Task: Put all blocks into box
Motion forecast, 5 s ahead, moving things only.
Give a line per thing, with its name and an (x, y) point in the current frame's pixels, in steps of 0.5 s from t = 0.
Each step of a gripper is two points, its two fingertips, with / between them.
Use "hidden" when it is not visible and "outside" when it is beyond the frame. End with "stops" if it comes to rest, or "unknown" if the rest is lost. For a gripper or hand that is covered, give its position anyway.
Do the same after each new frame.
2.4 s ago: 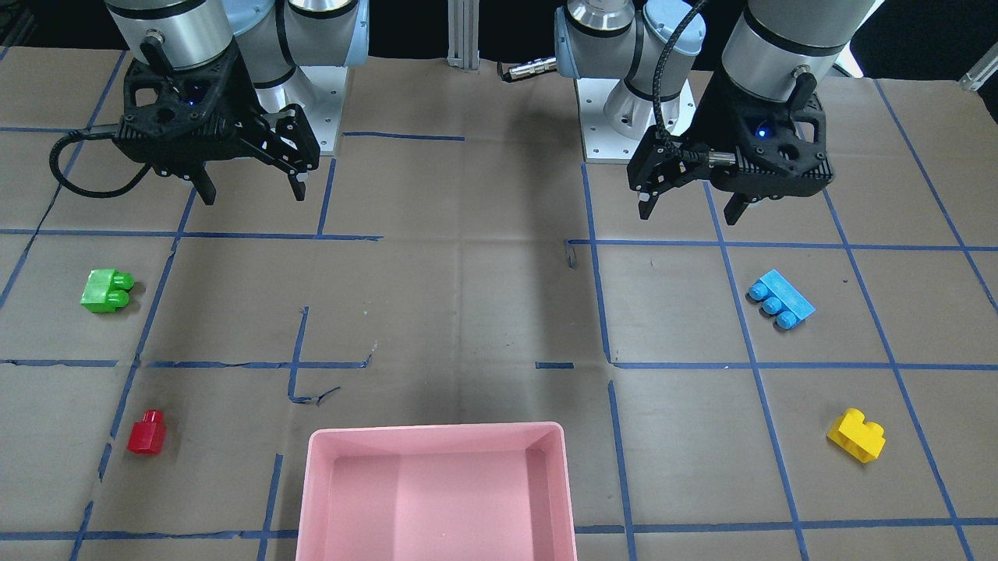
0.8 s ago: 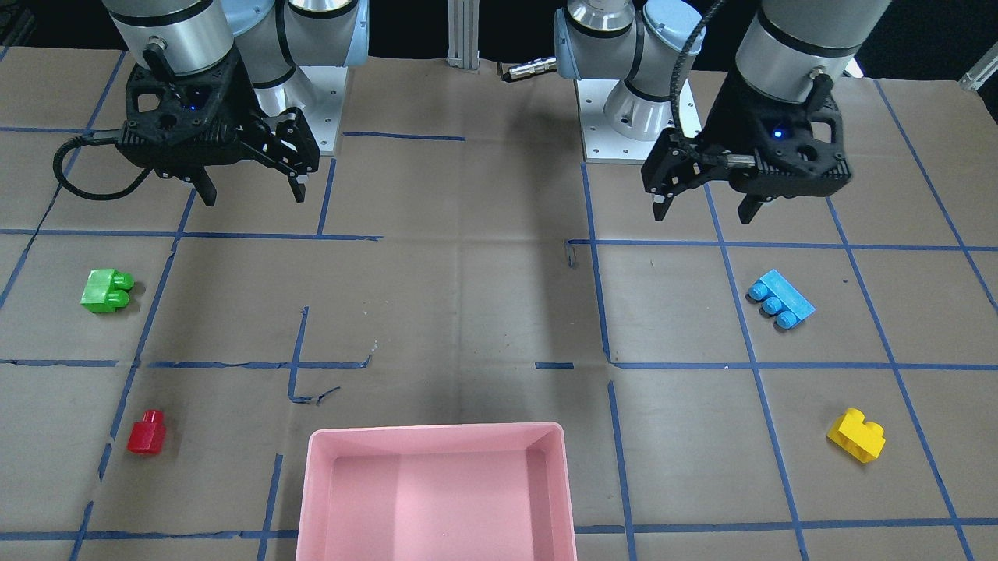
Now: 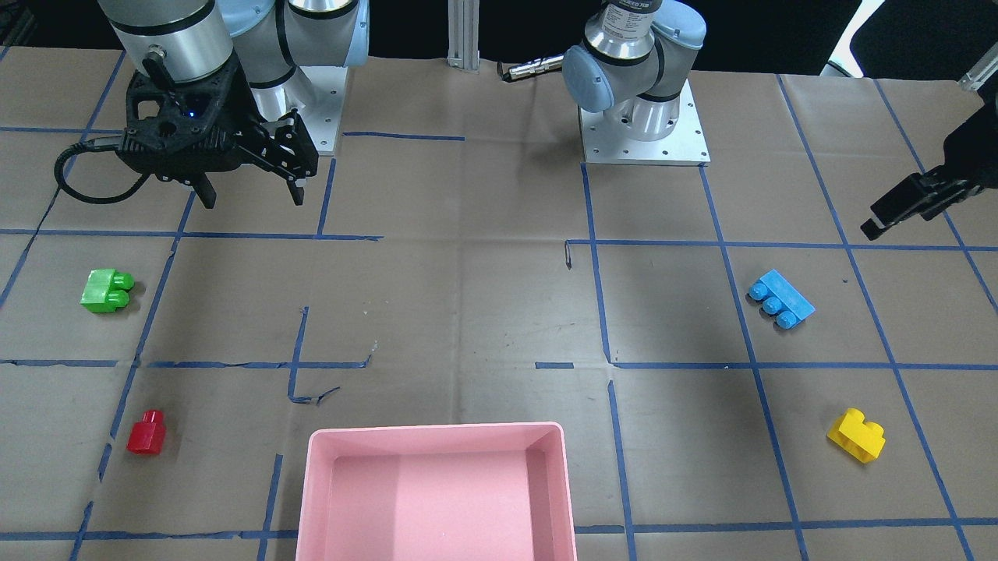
green block: (108, 290) (108, 290) (108, 290) (108, 290) (108, 290) (108, 290) (108, 290) (108, 290) (108, 289) (85, 287) (43, 307)
blue block: (781, 299) (781, 299) (781, 299) (781, 299) (781, 299) (781, 299) (781, 299) (781, 299) (780, 300) (785, 302) (818, 298)
robot's left gripper: (917, 216)/(865, 235) (902, 211)/(861, 234) (849, 246)/(812, 269) (812, 270)/(778, 293) (807, 277)/(773, 301) (805, 283)/(774, 308) (803, 292)/(773, 318) (801, 297)/(773, 320) (794, 302)/(774, 319) (794, 306)/(774, 322) (818, 309)/(798, 326)
robot's right gripper: (299, 202)/(219, 205) (263, 207)/(181, 210) (133, 234)/(48, 244) (120, 266)/(48, 269) (119, 292)/(55, 295) (130, 297)/(70, 297) (132, 295)/(74, 295) (134, 295)/(80, 295) (132, 295)/(93, 295) (122, 289)/(85, 291) (58, 298)/(12, 301)

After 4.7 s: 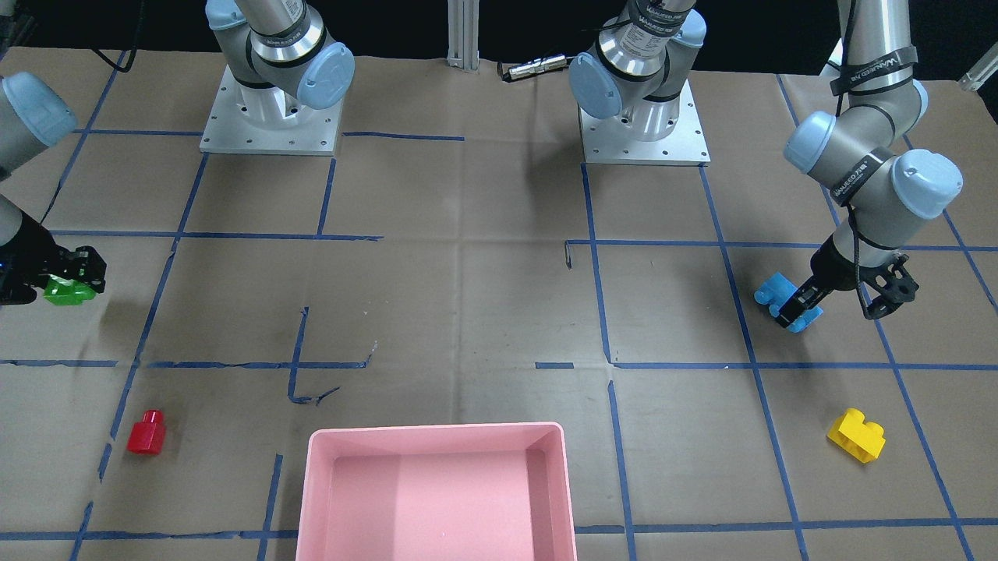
green block: (70, 287) (24, 321) (92, 375) (263, 442) (390, 492) (416, 499) (442, 507) stops
blue block: (789, 302) (838, 295) (894, 293) (789, 359) (690, 412) (612, 435) (534, 459) (507, 482) (511, 506) (516, 530) (516, 531)
robot's left gripper: (800, 307)/(781, 323) (842, 306)/(822, 323) (906, 306)/(881, 324) (836, 375)/(800, 390) (694, 437)/(646, 444) (595, 466)/(545, 466) (550, 477)/(501, 476) (515, 500)/(469, 502) (522, 523)/(459, 526) (629, 510)/(549, 519) (825, 473)/(752, 486)
robot's right gripper: (99, 289)/(59, 291) (39, 318)/outside (144, 371)/(91, 389) (322, 430)/(275, 457) (428, 474)/(384, 502) (458, 466)/(391, 508) (383, 479)/(313, 515) (233, 461)/(155, 487) (182, 447)/(100, 463) (157, 449)/(78, 454) (163, 439)/(92, 441)

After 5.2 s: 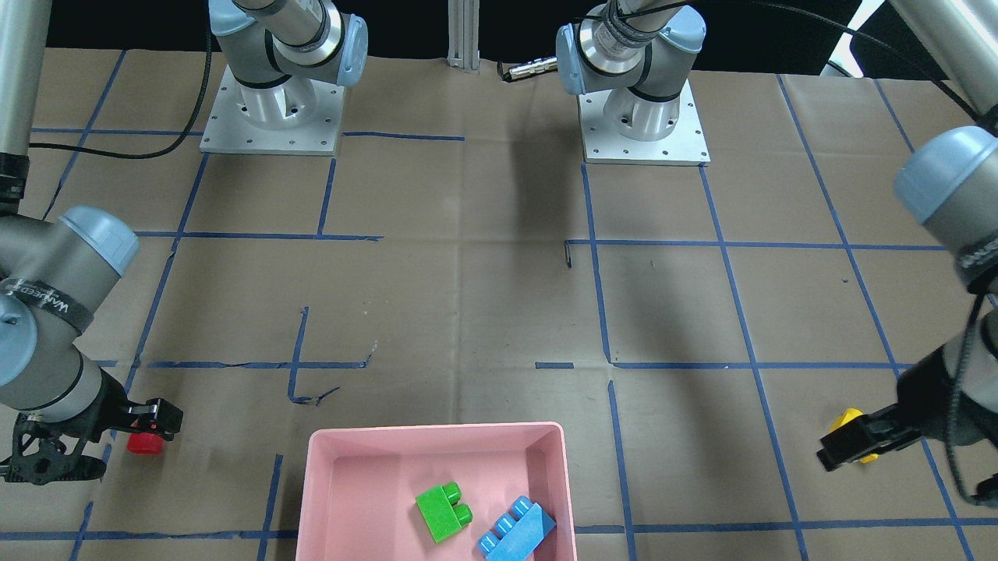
red block: (147, 433) (148, 433) (149, 432) (174, 430) (212, 428) (250, 426) (420, 478) (485, 488) (516, 466) stops
yellow block: (856, 435) (856, 435) (856, 435) (855, 434) (854, 434) (853, 433) (853, 433) (853, 434) (860, 438) (881, 445) (763, 459)
robot's left gripper: (885, 445)/(821, 464) (944, 406)/(904, 439) (884, 400)/(857, 441) (886, 398)/(860, 438) (880, 407)/(858, 448) (869, 415)/(850, 456) (867, 414)/(847, 454) (860, 421)/(846, 448) (862, 422)/(849, 448) (885, 429)/(870, 456) (870, 456)/(840, 480)
robot's right gripper: (171, 434)/(103, 436) (182, 434)/(118, 435) (175, 435)/(127, 436) (163, 426)/(138, 427) (140, 411)/(113, 413) (264, 420)/(238, 423) (454, 474)/(431, 482) (493, 480)/(463, 496) (457, 481)/(391, 517) (347, 445)/(271, 478) (276, 326)/(192, 353)

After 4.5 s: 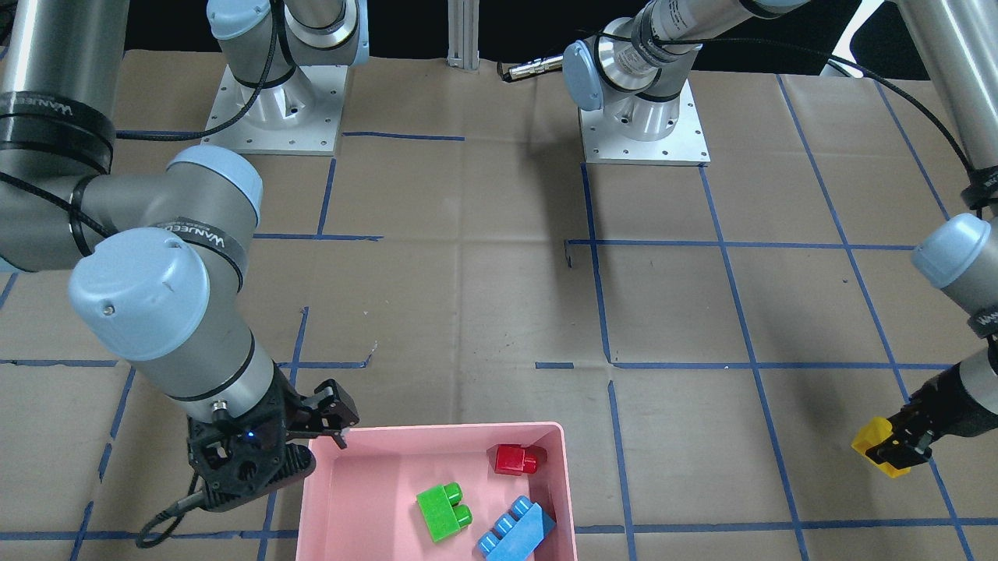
yellow block: (883, 446) (753, 460) (624, 474) (519, 502) (503, 506) (489, 509) stops
robot's left gripper: (888, 431)/(873, 458) (860, 457)/(828, 481) (665, 456)/(617, 464) (545, 484)/(497, 484) (526, 522)/(480, 521) (547, 517)/(471, 513) (614, 444)/(530, 433) (689, 330)/(605, 310) (709, 258)/(632, 239) (714, 235)/(636, 217) (720, 231)/(641, 214)
robot's right gripper: (339, 439)/(262, 471) (275, 315)/(190, 342) (312, 222)/(228, 240) (331, 222)/(254, 235) (323, 208)/(243, 220) (322, 192)/(241, 203) (323, 187)/(244, 198) (324, 178)/(247, 188) stops

